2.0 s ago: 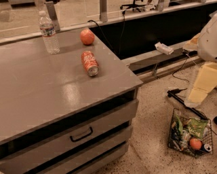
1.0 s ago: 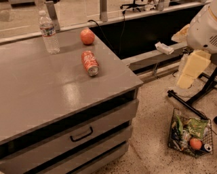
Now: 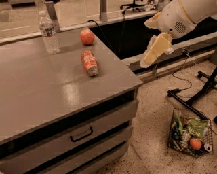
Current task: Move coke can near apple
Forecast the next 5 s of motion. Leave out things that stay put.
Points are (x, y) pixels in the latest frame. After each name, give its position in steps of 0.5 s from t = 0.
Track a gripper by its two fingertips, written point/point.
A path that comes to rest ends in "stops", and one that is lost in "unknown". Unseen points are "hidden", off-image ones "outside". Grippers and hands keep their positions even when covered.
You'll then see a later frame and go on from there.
robot gripper with yellow fingers: (143, 66)/(145, 23) (124, 66)/(127, 24) (110, 65)/(116, 24) (101, 66)/(109, 24) (96, 69)/(103, 28) (94, 71)/(102, 32) (95, 73)/(104, 37) (94, 74)/(104, 39) (92, 75)/(101, 41) (90, 77)/(101, 44) (88, 75)/(97, 50)

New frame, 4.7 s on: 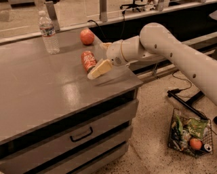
red coke can: (90, 64) (88, 63) (83, 63) (77, 63) (74, 64) (69, 66) (73, 65) (79, 64) (75, 65) stops
robot gripper with yellow fingers: (90, 77)/(100, 45) (88, 74)/(95, 53) (86, 72)/(91, 57) (86, 70)/(90, 59) (93, 67)/(95, 60) (102, 64)/(102, 62) (103, 63)/(103, 60) (101, 64)/(101, 56) (95, 70)/(95, 47) (92, 72)/(91, 39) (91, 72)/(88, 38)

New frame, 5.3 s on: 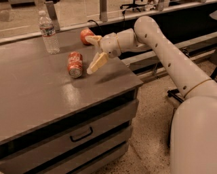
red coke can: (75, 65) (76, 65) (75, 65) (76, 65) (75, 65) (76, 64) (76, 64) (84, 61) (87, 59) stops
robot gripper with yellow fingers: (89, 72)/(86, 38) (86, 74)/(84, 41) (84, 76)/(82, 43) (82, 78)/(80, 46) (79, 79)/(77, 48) (76, 77)/(75, 51) (75, 76)/(74, 52) (77, 65)/(77, 51) (78, 62)/(78, 51) stops

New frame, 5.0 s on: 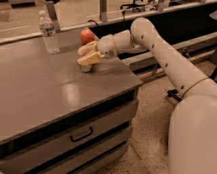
red coke can: (87, 59) (87, 59) (87, 59) (88, 59) (92, 57) (91, 57) stops
robot gripper with yellow fingers: (78, 62)/(79, 52) (78, 62)/(79, 52) (78, 62)/(79, 53) (81, 63)/(81, 50) (89, 67)/(89, 41) (93, 68)/(93, 38) (95, 68)/(95, 37) (95, 67)/(95, 39) (92, 66)/(91, 41) (89, 66)/(88, 43) (87, 65)/(87, 43)

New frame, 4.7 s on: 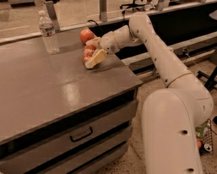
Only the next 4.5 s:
red coke can: (89, 57) (90, 57) (91, 57) (92, 53) (93, 48) (94, 45) (93, 43) stops
robot gripper with yellow fingers: (87, 66)/(87, 43) (87, 64)/(87, 42) (87, 63)/(86, 42) (86, 59)/(86, 45) (86, 55)/(85, 47) (85, 53)/(84, 49) (84, 55)/(83, 47) (87, 59)/(86, 42) (97, 62)/(96, 33) (97, 61)/(98, 33)

